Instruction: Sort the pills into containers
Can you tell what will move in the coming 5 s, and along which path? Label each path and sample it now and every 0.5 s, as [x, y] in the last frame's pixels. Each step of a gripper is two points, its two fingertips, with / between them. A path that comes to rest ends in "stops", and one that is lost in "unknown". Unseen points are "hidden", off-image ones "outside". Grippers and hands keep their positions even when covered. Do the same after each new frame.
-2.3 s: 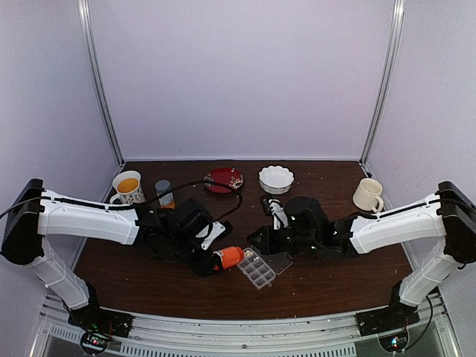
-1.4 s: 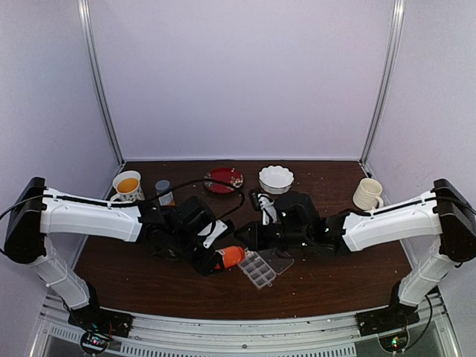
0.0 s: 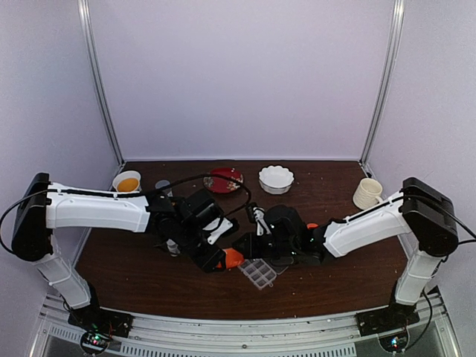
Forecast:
orange pill bottle: [227, 259] [226, 255] [222, 243] [196, 219] [168, 196] [169, 195] [175, 200] [184, 203] [202, 206] [220, 209] [228, 211]
orange bottle cap: [312, 230] hidden hidden [312, 230] [312, 230] [312, 230] [313, 230] [306, 222] [290, 205] [272, 192] [258, 198]
robot's left gripper: [213, 258]/[223, 268] [213, 256]/[223, 266] [208, 247]/[218, 258] [190, 219]/[196, 233] [157, 199]/[162, 219] [165, 201]/[173, 220] [167, 205]/[175, 223] [170, 208]/[178, 226] [185, 209]/[193, 227] [212, 215]/[214, 230] [220, 216]/[218, 232]
robot's right gripper: [234, 246]/[234, 246] [242, 236]/[242, 236] [286, 224]/[287, 224] [309, 227]/[325, 224] [303, 212]/[324, 208] [303, 223]/[322, 218] [304, 229]/[323, 223] [306, 230]/[320, 226] [296, 199]/[309, 197] [269, 190]/[274, 186] [258, 199]/[259, 190]

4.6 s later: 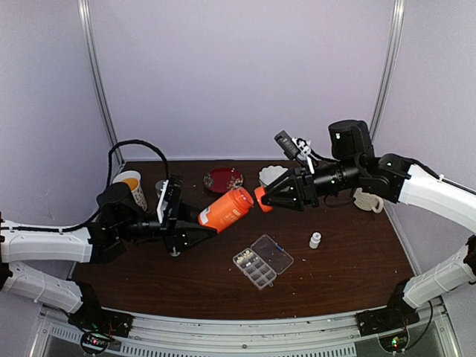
orange pill bottle: [225, 210] [229, 212] [232, 214] [236, 216] [235, 213] [226, 207] [225, 206] [224, 207] [230, 221] [233, 231] [232, 233]
orange bottle cap: [263, 199] [256, 199] [254, 202] [259, 204] [257, 201] [249, 198] [248, 198] [247, 199] [254, 215] [257, 226] [257, 229]
robot's left gripper: [217, 215]/[217, 231] [220, 218]/[218, 233] [223, 222]/[221, 236] [230, 222]/[224, 232] [228, 223]/[222, 232] [215, 206]/[216, 224] [213, 197]/[216, 218] [212, 205]/[213, 226] [219, 222]/[216, 242] [222, 230]/[218, 249] [222, 232]/[217, 250]
robot's right gripper: [263, 199]/[265, 191] [257, 195]/[257, 186] [250, 208]/[251, 196] [259, 213]/[257, 195] [256, 211]/[254, 192] [247, 202]/[250, 191] [247, 206]/[257, 198] [281, 209]/[290, 176] [282, 241]/[278, 189] [266, 247]/[259, 205] [264, 250]/[256, 210]

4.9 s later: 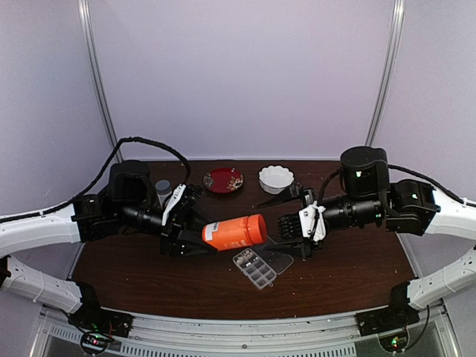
orange pill bottle: [232, 233] [232, 234] [230, 235] [226, 230] [225, 216] [225, 213] [227, 223] [230, 231] stops
orange bottle cap: [257, 229] [256, 230] [254, 230] [250, 225] [247, 210] [247, 206] [250, 217] [252, 226] stops
robot's left gripper: [222, 231]/[217, 250] [221, 232]/[217, 251] [221, 233]/[217, 251] [216, 231]/[213, 251] [214, 218]/[215, 239] [215, 213]/[216, 233] [218, 221]/[216, 242] [221, 229]/[219, 250] [222, 231]/[219, 252] [218, 231]/[217, 251] [218, 230]/[218, 250]
robot's right gripper: [265, 249]/[257, 209] [259, 252]/[252, 216] [257, 247]/[252, 220] [241, 242]/[246, 225] [230, 223]/[246, 227] [262, 244]/[269, 202] [258, 247]/[255, 195] [255, 248]/[251, 209] [253, 243]/[250, 217] [242, 236]/[249, 221] [240, 227]/[252, 229]

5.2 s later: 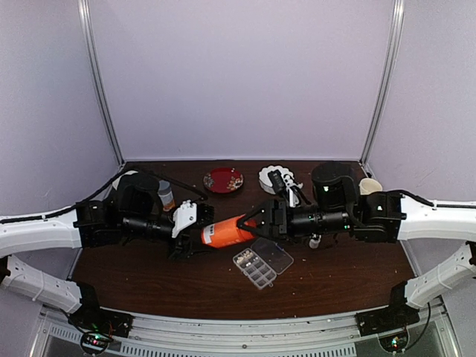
orange pill bottle: [228, 232] [229, 225] [229, 228] [230, 227] [230, 227] [230, 226] [226, 232] [247, 221] [275, 208] [313, 210] [310, 217]
orange bottle cap: [249, 227] [250, 219] [251, 222] [251, 221] [251, 220] [251, 220] [245, 224] [265, 214] [291, 201] [317, 199] [312, 205]
robot's left gripper: [216, 229]/[217, 249] [219, 222]/[220, 243] [220, 226]/[220, 247] [221, 224]/[220, 245] [221, 224]/[220, 246] [221, 224]/[220, 245] [219, 231]/[218, 251] [218, 230]/[218, 250] [197, 196]/[211, 231] [157, 189]/[183, 203] [150, 190]/[177, 201]
robot's right gripper: [237, 224]/[252, 231] [254, 219]/[264, 181] [251, 236]/[246, 187] [254, 239]/[249, 202] [253, 236]/[249, 203] [252, 234]/[249, 207] [243, 235]/[247, 215] [239, 231]/[251, 221] [284, 207]/[297, 201] [313, 209]/[326, 203] [305, 216]/[327, 203]

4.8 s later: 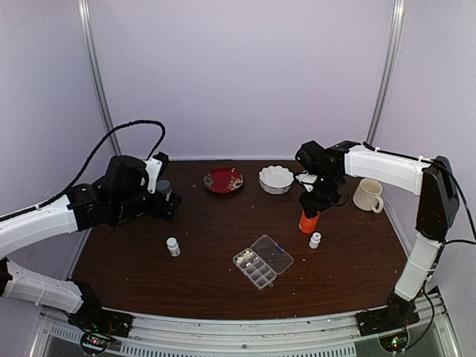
grey-capped pill bottle: [165, 196] [165, 196] [165, 196] [165, 196] [165, 196] [168, 198] [189, 210] [210, 222] [219, 228] stops
robot's left gripper: [153, 187]/[180, 199] [144, 181]/[172, 189] [141, 175]/[168, 180] [154, 176]/[178, 181] [153, 187]/[177, 190] [157, 192]/[171, 193] [183, 199]/[196, 202] [206, 220]/[228, 231] [195, 207]/[217, 220] [165, 202]/[190, 210] [154, 203]/[179, 210]
robot's right gripper: [309, 215]/[321, 207] [304, 213]/[327, 198] [316, 173]/[344, 163] [319, 172]/[348, 166] [315, 169]/[344, 163] [311, 168]/[338, 162] [301, 181]/[323, 174] [277, 217]/[298, 205] [250, 221]/[272, 208] [212, 216]/[239, 202] [209, 218]/[232, 207]

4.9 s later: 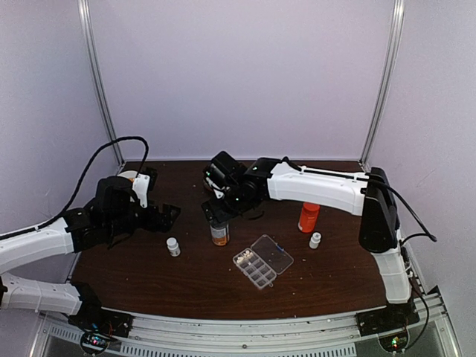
grey-capped pill bottle: [219, 228] [219, 228] [219, 228] [219, 228] [222, 226] [224, 223] [222, 216] [220, 208] [221, 210] [225, 225] [225, 235]
robot's left gripper: [154, 203]/[179, 209] [152, 203]/[178, 210] [153, 205]/[178, 212] [153, 205]/[178, 212] [153, 205]/[178, 212] [153, 204]/[178, 213] [170, 203]/[190, 216] [179, 198]/[194, 221] [179, 196]/[195, 221] [161, 190]/[183, 203] [164, 204]/[187, 214]
robot's right gripper: [209, 218]/[232, 206] [209, 221]/[229, 210] [209, 221]/[230, 210] [208, 222]/[229, 210] [211, 223]/[227, 214] [218, 210]/[233, 202] [217, 204]/[233, 198] [218, 194]/[234, 189] [222, 198]/[238, 192] [218, 222]/[232, 213] [214, 230]/[239, 213]

